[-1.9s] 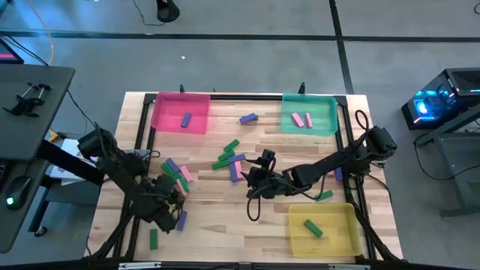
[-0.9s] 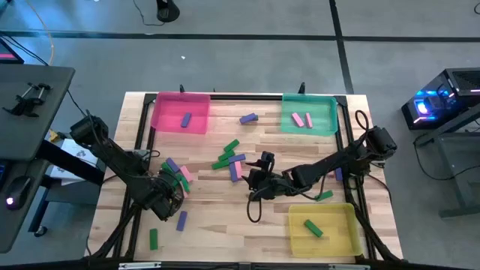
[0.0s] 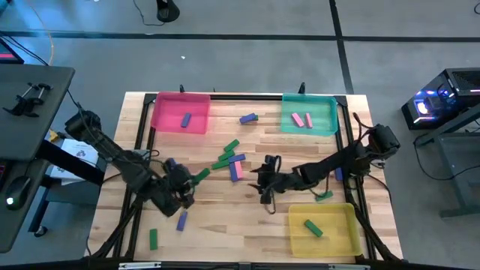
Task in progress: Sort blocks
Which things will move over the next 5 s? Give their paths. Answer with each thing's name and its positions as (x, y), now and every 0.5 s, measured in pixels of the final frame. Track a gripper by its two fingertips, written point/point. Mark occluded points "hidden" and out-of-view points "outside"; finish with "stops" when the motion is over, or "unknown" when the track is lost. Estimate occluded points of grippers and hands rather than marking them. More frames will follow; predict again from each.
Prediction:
green block: (201, 176) (222, 175) (230, 180) (231, 183) hidden hidden hidden hidden hidden (327, 222) (327, 222)
robot's left gripper: (197, 177)/(198, 180) (222, 174)/(223, 178) (228, 179)/(228, 183) (228, 178)/(228, 185) (227, 177)/(228, 187) (227, 177)/(228, 187) (227, 177)/(228, 187) (227, 177)/(228, 187) (222, 170)/(224, 179) (186, 163)/(190, 168) (174, 165)/(178, 169)
robot's right gripper: (248, 183)/(250, 172) (241, 179)/(243, 168) (228, 187)/(229, 174) (230, 187)/(231, 183) (294, 220)/(295, 216) (326, 230)/(328, 227) (324, 225)/(329, 217) (310, 208)/(316, 199) (268, 192)/(272, 181) (241, 182)/(244, 172) (242, 184)/(245, 174)

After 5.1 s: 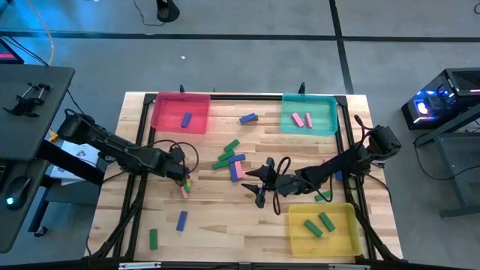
robot's left gripper: (175, 165)/(179, 169) (189, 157)/(192, 162) (185, 159)/(186, 165) (185, 155)/(187, 166) (198, 151)/(199, 162) (182, 150)/(187, 160) (188, 151)/(193, 158) (189, 149)/(194, 156) (190, 155)/(193, 159) (200, 131)/(202, 133) (194, 112)/(196, 114)

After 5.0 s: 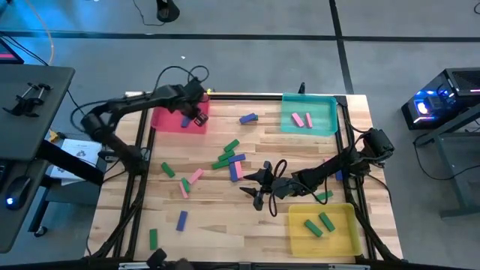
blue block: (237, 158) (237, 158) (237, 158) (237, 158) (237, 158) (237, 158) (237, 158) (238, 156) (230, 158) (217, 163) (217, 166)
robot's left gripper: (194, 112)/(196, 114) (193, 118)/(197, 122) (189, 107)/(196, 113) (211, 131)/(215, 139) (216, 154)/(218, 164) (215, 156)/(218, 165) (215, 156)/(218, 165) (215, 156)/(218, 165) (214, 151)/(217, 160) (218, 158)/(220, 168) (221, 163)/(221, 174)
robot's right gripper: (240, 188)/(243, 178) (240, 187)/(244, 178) (241, 188)/(244, 178) (242, 177)/(245, 168) (245, 142)/(250, 135) (240, 153)/(240, 144) (243, 162)/(243, 153) (243, 160)/(243, 157) (231, 165)/(232, 162) (223, 168)/(224, 165) (222, 171)/(223, 168)

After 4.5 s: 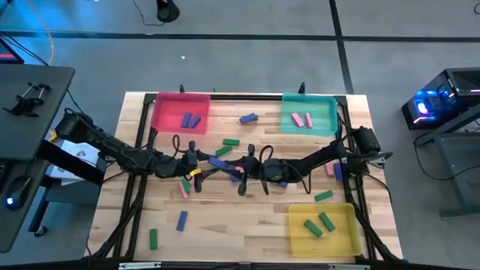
blue block: (217, 163) (217, 166) (217, 169) (217, 166) hidden hidden hidden (179, 111) hidden (179, 111) (179, 111)
robot's left gripper: (218, 158)/(220, 168) (221, 163)/(221, 174) (221, 168)/(221, 172) (220, 166)/(221, 171) (214, 133)/(216, 136) (187, 112)/(190, 114) (181, 110)/(186, 114) (181, 105)/(188, 110) (205, 113)/(211, 121) (223, 155)/(224, 165) (221, 167)/(222, 178)
robot's right gripper: (223, 168)/(224, 165) (222, 171)/(223, 168) (222, 172)/(223, 168) (224, 174)/(225, 168) (236, 174)/(239, 167) (236, 176)/(239, 169) (236, 177)/(239, 169) (239, 181)/(241, 173) (253, 178)/(256, 170) (310, 168)/(316, 163) (322, 165)/(329, 161)

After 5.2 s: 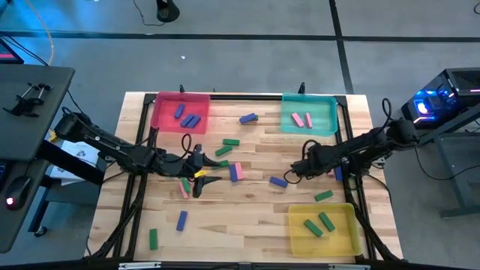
pink block: (329, 167) (329, 167) (327, 167) (317, 165) (314, 164) hidden hidden hidden (315, 117) stops
robot's right gripper: (323, 167)/(330, 163) (329, 160)/(334, 157) (326, 161)/(326, 161) (310, 155)/(310, 155) (309, 165)/(315, 159) (308, 162)/(310, 160) (286, 134)/(288, 131) (304, 108)/(307, 107) (315, 118)/(318, 116) (316, 114)/(323, 111) (299, 127)/(305, 122)

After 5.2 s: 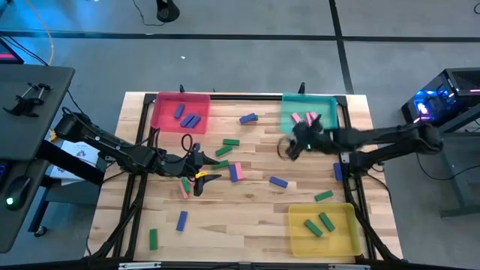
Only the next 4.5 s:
green block: (221, 164) (221, 164) (221, 164) (221, 164) (221, 165) (221, 172) (224, 179) (228, 184) (236, 187) (277, 208)
robot's left gripper: (220, 164)/(221, 175) (231, 168)/(232, 180) (226, 165)/(229, 175) (219, 162)/(223, 170) (219, 166)/(221, 171) (220, 170)/(221, 173) (232, 183)/(232, 187) (234, 184)/(233, 188) (233, 182)/(233, 190) (233, 179)/(233, 189)
robot's right gripper: (286, 140)/(292, 134) (268, 170)/(271, 161) (262, 182)/(265, 173) (259, 183)/(263, 175) (259, 184)/(263, 175) (258, 191)/(259, 182) (248, 196)/(248, 185) (232, 192)/(233, 181) (235, 189)/(235, 185) (275, 206)/(276, 202)

